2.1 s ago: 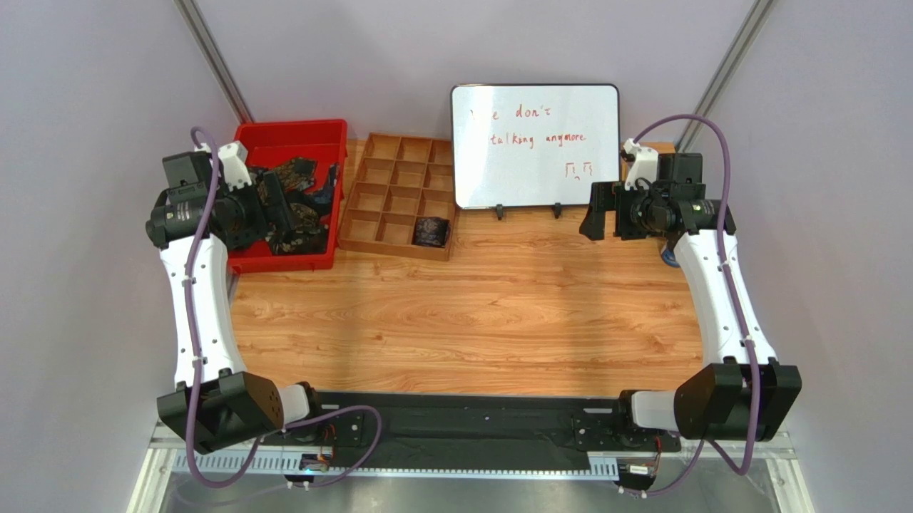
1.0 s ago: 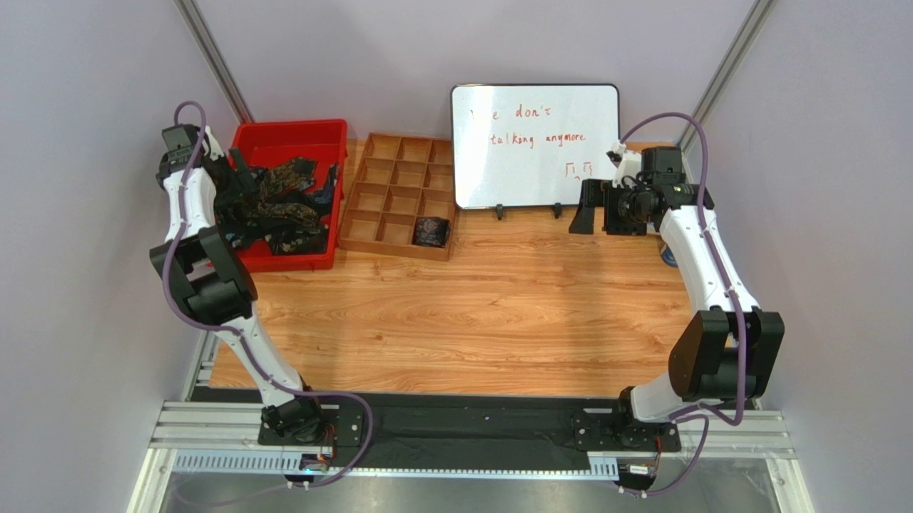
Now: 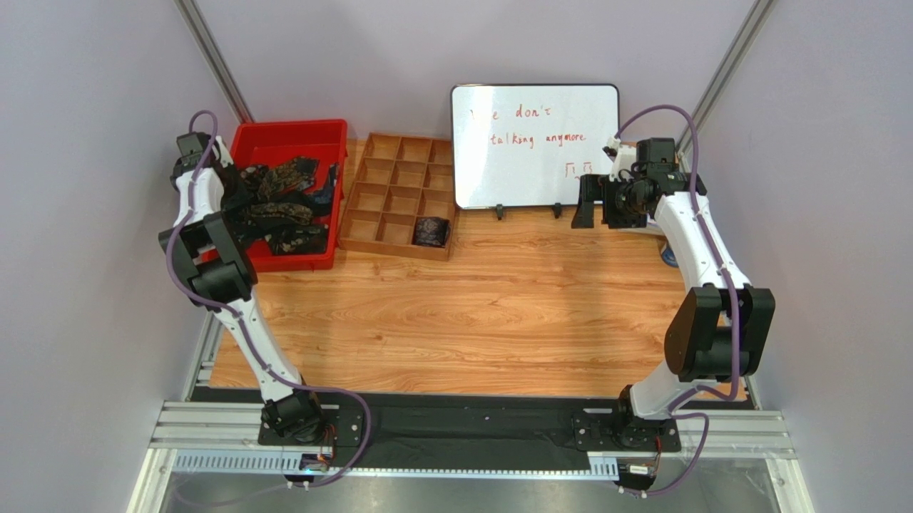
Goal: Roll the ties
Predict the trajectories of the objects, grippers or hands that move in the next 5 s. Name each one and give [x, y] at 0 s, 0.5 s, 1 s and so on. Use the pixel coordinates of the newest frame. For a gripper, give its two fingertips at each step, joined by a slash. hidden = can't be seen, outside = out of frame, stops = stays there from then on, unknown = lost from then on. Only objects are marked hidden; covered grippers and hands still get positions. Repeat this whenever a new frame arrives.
black and gold patterned tie: [278, 197] [260, 191] [285, 166] [404, 189] [494, 198] [469, 312] [455, 314] [471, 315] [525, 315] [554, 315] [557, 316]
robot's left gripper: [246, 206]/[248, 205] [236, 170]/[236, 170] [278, 132]/[278, 132] [406, 132]/[406, 132] [471, 140]/[471, 140] [414, 274]/[414, 274] [362, 278]/[377, 285] [361, 289]/[372, 318] [429, 335]/[417, 368] [475, 334]/[457, 364] [472, 356]/[466, 361]
robot's right gripper: [574, 227]/[609, 227] [575, 225]/[610, 225] [578, 220]/[614, 219] [584, 224]/[622, 221] [591, 233]/[630, 231] [559, 286]/[583, 273] [527, 319]/[544, 299] [556, 327]/[557, 325] [646, 341]/[646, 341] stops

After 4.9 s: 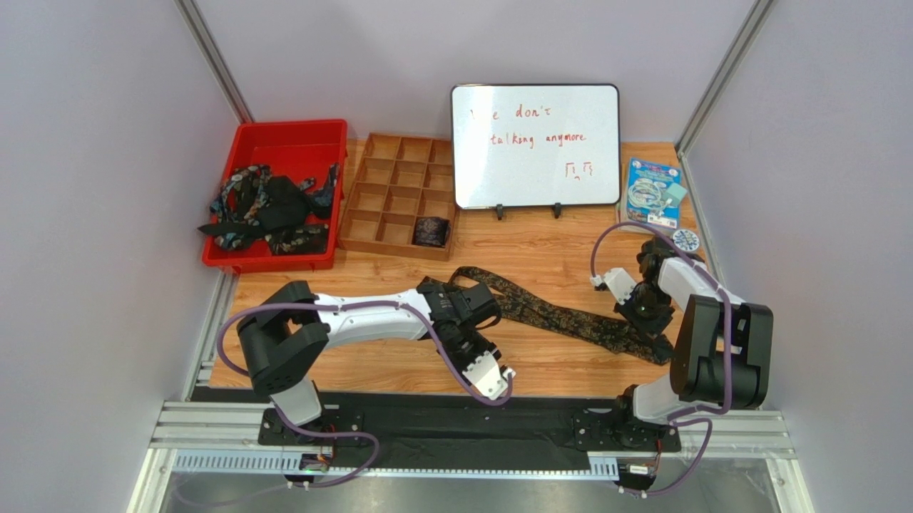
black and gold patterned tie: [556, 316] [562, 316] [565, 319] [566, 322] [566, 321] [542, 324] [528, 328] stops
robot's left gripper: [476, 355]/[465, 365] [450, 314]/[450, 314] [417, 309]/[413, 330] [482, 354]/[470, 371] [454, 354]/[454, 354] [387, 326]/[387, 326] [368, 317]/[366, 334] [394, 283]/[395, 313] [394, 299]/[396, 327] [392, 300]/[395, 328] [389, 314]/[390, 317]
robot's right gripper: [648, 343]/[648, 343] [659, 342]/[659, 342] [668, 350]/[668, 350] [667, 349]/[667, 349] [668, 348]/[668, 348] [679, 346]/[679, 346] [682, 330]/[683, 323] [638, 299]/[649, 277] [564, 325]/[570, 310] [557, 327]/[560, 320] [563, 322]/[564, 321]

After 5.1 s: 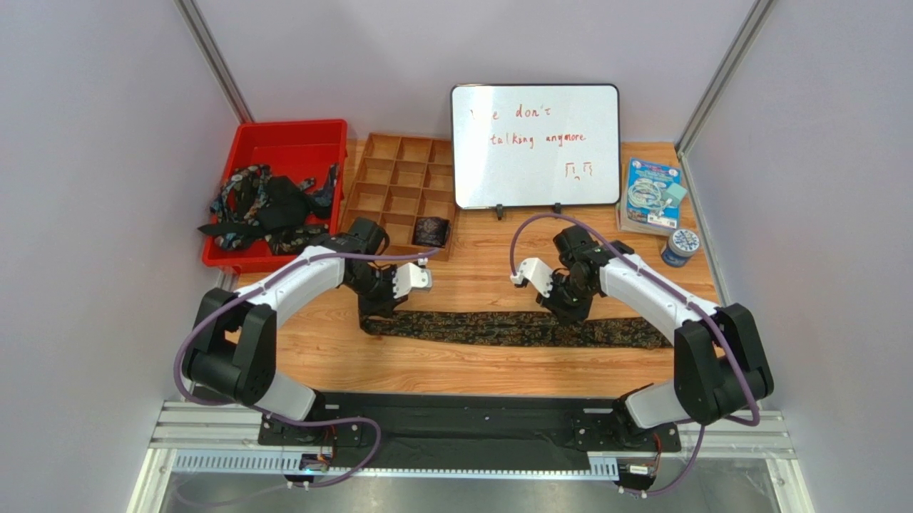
black and gold patterned tie: [528, 329] [539, 335] [543, 332] [553, 325] [557, 323] [567, 320] stops
robot's left gripper: [389, 314]/[389, 316] [377, 318]/[375, 339] [372, 323]/[370, 333] [388, 315]/[386, 325] [397, 319]/[395, 330] [403, 300]/[398, 328] [395, 275]/[399, 318] [395, 303]/[392, 334] [401, 299]/[398, 324] [403, 303]/[398, 329] [402, 301]/[397, 332]
robot's right gripper: [564, 324]/[565, 322] [561, 350]/[567, 325] [571, 336]/[573, 329] [587, 333]/[591, 318] [606, 328]/[609, 317] [604, 315]/[613, 287] [553, 256]/[578, 223] [451, 301]/[470, 293] [435, 304]/[435, 304] [433, 308]/[433, 308] [457, 248]/[460, 250]

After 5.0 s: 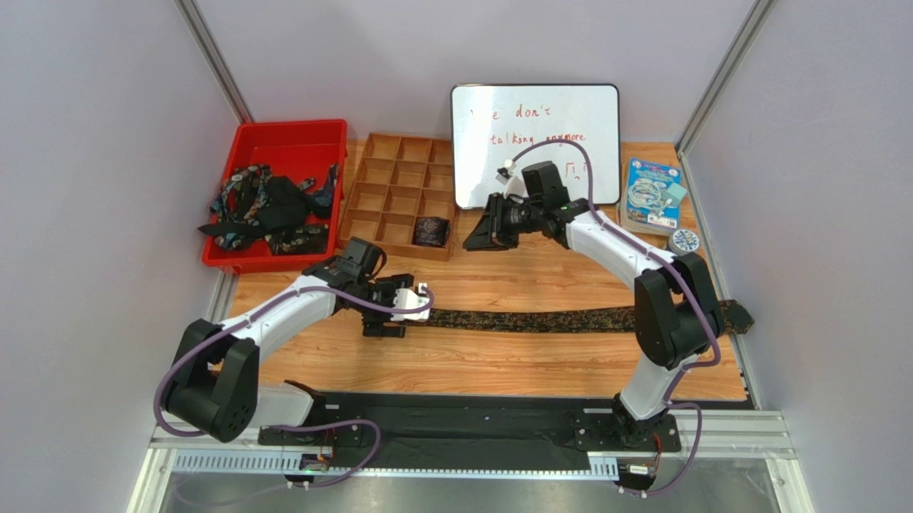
robot's left gripper: [401, 301]/[396, 333] [397, 303]/[394, 336] [398, 308]/[394, 341] [404, 303]/[400, 333] [405, 304]/[402, 326] [414, 307]/[409, 333] [417, 308]/[416, 318] [412, 300]/[409, 326] [405, 304]/[403, 321] [418, 296]/[417, 309] [432, 302]/[430, 312]
robot's right gripper: [465, 246]/[468, 248] [496, 248]/[498, 250] [444, 302]/[444, 302] [439, 316]/[439, 316] [433, 321]/[433, 321] [432, 301]/[432, 301] [435, 301]/[435, 301] [436, 316]/[436, 316] stops

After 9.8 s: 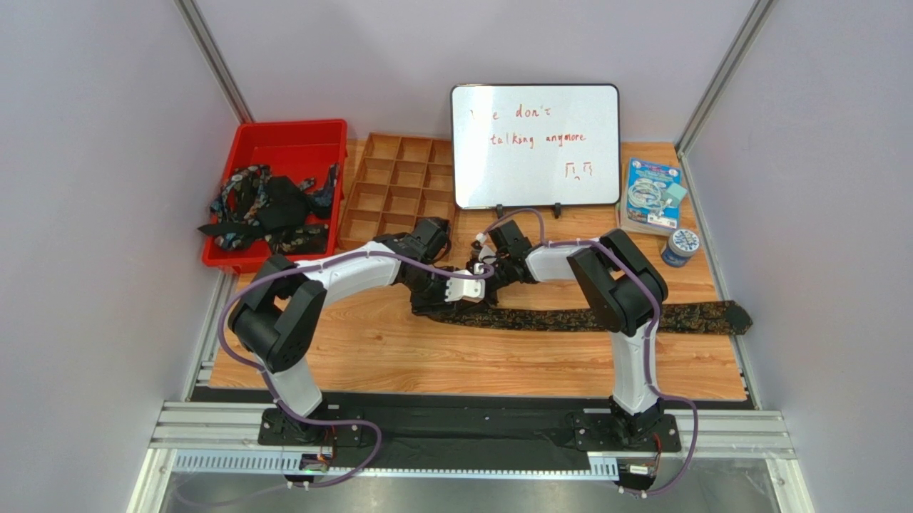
robot's right gripper: [448, 312]/[450, 313] [440, 302]/[460, 319] [445, 304]/[459, 317] [451, 309]/[451, 309] [453, 309]/[453, 309] [452, 309]/[453, 310] [477, 292]/[484, 299] [511, 320]/[511, 320] [518, 323]/[518, 323] [507, 289]/[508, 290] [505, 297]/[506, 298]

